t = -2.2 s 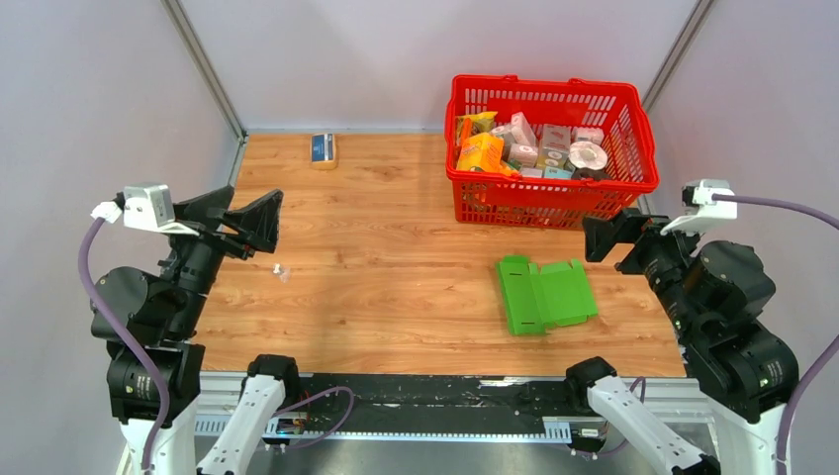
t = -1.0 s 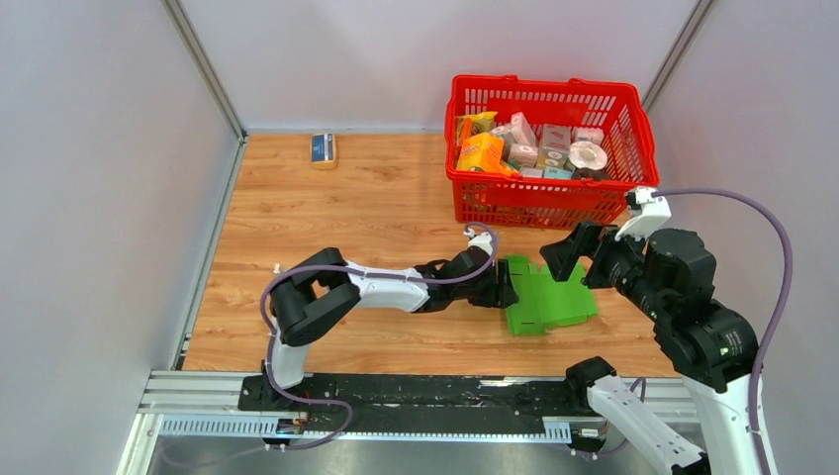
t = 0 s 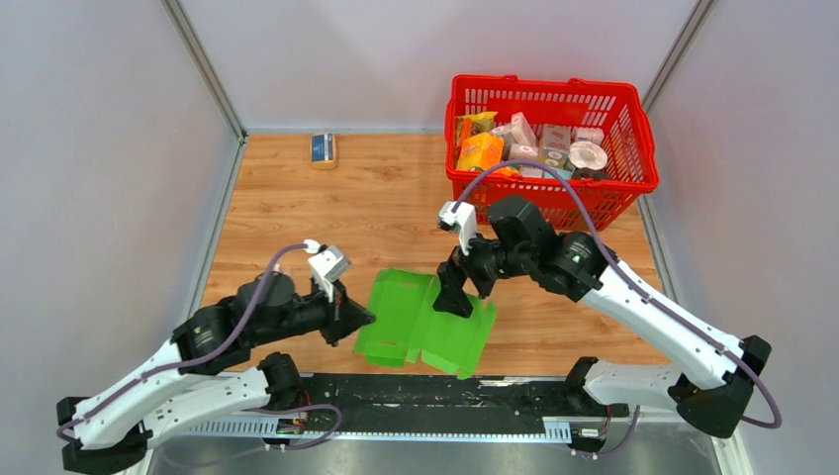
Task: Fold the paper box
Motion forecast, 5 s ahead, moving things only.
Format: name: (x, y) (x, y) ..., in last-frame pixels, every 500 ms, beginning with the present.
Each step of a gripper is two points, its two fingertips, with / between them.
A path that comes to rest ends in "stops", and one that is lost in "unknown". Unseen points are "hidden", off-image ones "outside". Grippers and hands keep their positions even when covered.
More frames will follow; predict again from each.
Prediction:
green paper box: (425, 323) (423, 317) (426, 307) (432, 295) (454, 282) (452, 293) (446, 309) (429, 327) (411, 343) (409, 339) (406, 327)
robot's left gripper: (377, 317)/(377, 317) (364, 332)/(364, 332) (369, 328)/(370, 329) (339, 297)/(357, 303) (404, 277)/(421, 289) (402, 255)/(419, 265) (407, 264)/(407, 264) (379, 290)/(379, 290) (368, 310)/(368, 310) (325, 280)/(337, 289) (352, 241)/(367, 247)
robot's right gripper: (436, 304)/(453, 271) (408, 303)/(413, 268) (403, 293)/(404, 292) (451, 265)/(451, 265) (490, 255)/(490, 255) (491, 270)/(491, 270) (489, 277)/(491, 273) (449, 276)/(479, 247) (413, 311)/(414, 285) (405, 301)/(405, 301) (409, 279)/(409, 279)

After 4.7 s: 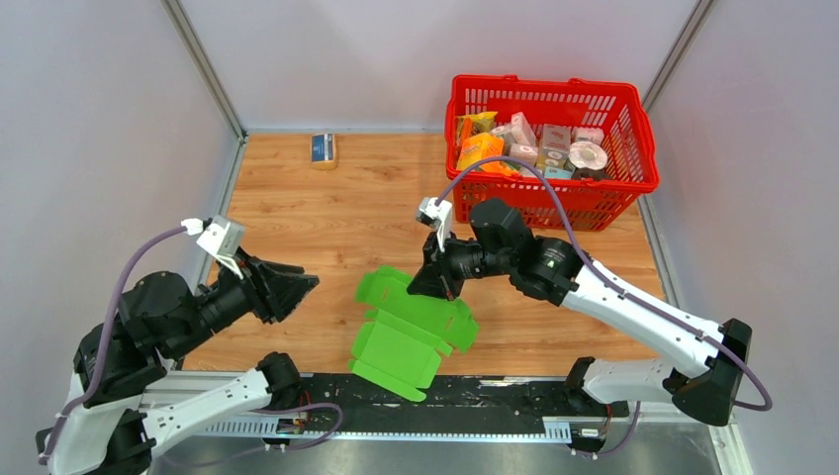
green paper box: (410, 331) (403, 323) (401, 321) (400, 317) (400, 306) (400, 305) (414, 313) (423, 321) (427, 324) (426, 324) (415, 312)
robot's left gripper: (308, 268)/(320, 275) (379, 242)/(394, 250) (383, 242)/(398, 252) (401, 257)/(405, 260) (381, 263)/(388, 269) (353, 263)/(358, 265) (377, 280)/(385, 286) (375, 267)/(387, 272) (377, 276)/(387, 280) (389, 279)/(392, 280) (386, 269)/(386, 269)
robot's right gripper: (408, 288)/(408, 288) (407, 277)/(407, 277) (406, 275)/(406, 275) (406, 272)/(406, 272) (415, 261)/(415, 261) (419, 260)/(419, 260) (418, 263)/(418, 263) (417, 281)/(417, 281) (409, 286)/(409, 286) (406, 287)/(406, 287) (407, 259)/(436, 251)

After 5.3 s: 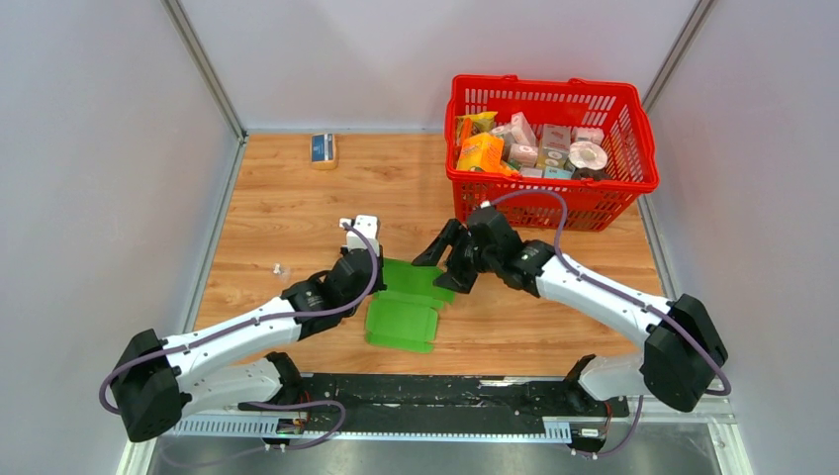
green paper box: (408, 304) (414, 295) (413, 292) (412, 297) (412, 300) (415, 296) (418, 292) (421, 290) (419, 290) (416, 291) (410, 300)
robot's left gripper: (381, 260)/(381, 260) (380, 257)/(380, 257) (378, 259)/(378, 259) (355, 271)/(365, 272) (351, 295)/(362, 296) (370, 290)/(379, 294) (374, 285)/(386, 288) (378, 286)/(389, 289) (375, 286)/(387, 289) (379, 276)/(379, 276) (377, 282)/(377, 282)
robot's right gripper: (414, 261)/(434, 280) (405, 239)/(411, 257) (403, 248)/(404, 251) (402, 259)/(402, 259) (400, 259)/(400, 259) (400, 259)/(400, 259) (404, 258)/(404, 258) (404, 262)/(404, 262) (404, 264)/(404, 264) (404, 268)/(404, 268) (458, 271)/(481, 282)

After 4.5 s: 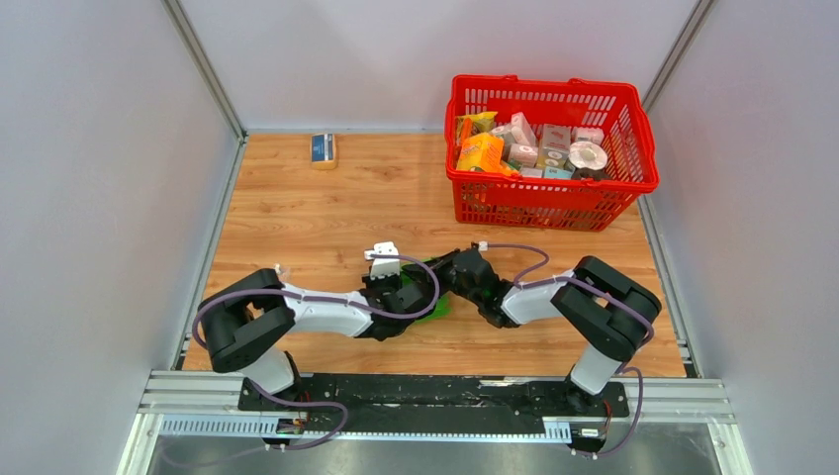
green paper box: (416, 291) (410, 300) (406, 303) (381, 297) (375, 294) (372, 293) (369, 293) (367, 293) stops
robot's left gripper: (379, 276)/(379, 276) (377, 283)/(377, 283) (374, 277)/(374, 277) (348, 268)/(348, 268) (340, 266)/(340, 266) (335, 265)/(335, 265) (332, 265)/(332, 265) (331, 268)/(331, 268) stops
robot's right gripper: (404, 268)/(404, 268) (459, 270)/(483, 281) (450, 264)/(472, 259) (411, 267)/(425, 268) (401, 256)/(415, 256) (393, 255)/(406, 257) (382, 256)/(382, 256) (389, 269)/(402, 269) (406, 278)/(406, 278) (400, 273)/(400, 273) (387, 277)/(387, 277)

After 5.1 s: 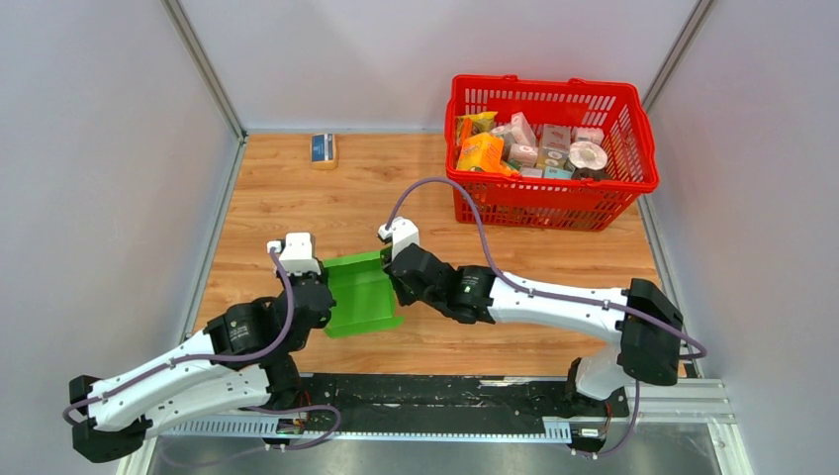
green paper box: (361, 294) (368, 300) (382, 321) (390, 334) (386, 323) (382, 313) (379, 317) (376, 321) (375, 321) (374, 317) (369, 309)
robot's left gripper: (326, 269)/(326, 269) (338, 276)/(338, 276) (374, 294)/(374, 294) (385, 302)/(385, 302) (377, 295)/(377, 295) (363, 288)/(363, 288) (356, 285)/(356, 285) (352, 289)/(352, 289) (368, 293)/(368, 293) (361, 291)/(361, 291) (344, 283)/(344, 283)
robot's right gripper: (391, 281)/(393, 280) (447, 287)/(463, 278) (443, 313)/(447, 301) (428, 333)/(429, 317) (416, 314)/(423, 304) (400, 293)/(415, 284) (398, 297)/(422, 280) (419, 304)/(429, 287) (408, 321)/(410, 308) (399, 312)/(410, 295) (396, 293)/(409, 283)

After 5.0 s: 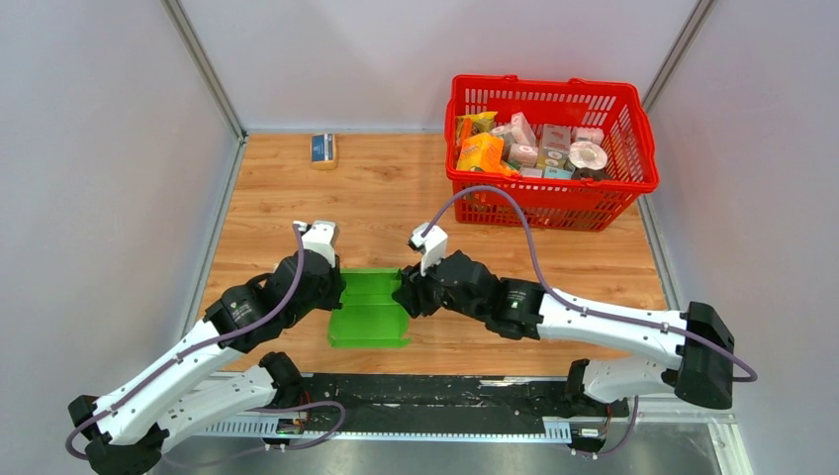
green paper box: (368, 308) (365, 304) (375, 310) (386, 307) (388, 304) (385, 303) (385, 303) (385, 303) stops
robot's right gripper: (395, 293)/(407, 283) (385, 290)/(402, 278) (413, 275)/(440, 270) (407, 274)/(431, 272) (402, 270)/(412, 269) (403, 271)/(407, 271) (414, 271)/(426, 266) (414, 291)/(423, 281) (397, 276)/(400, 272) (395, 268)/(399, 264) (394, 263)/(395, 263)

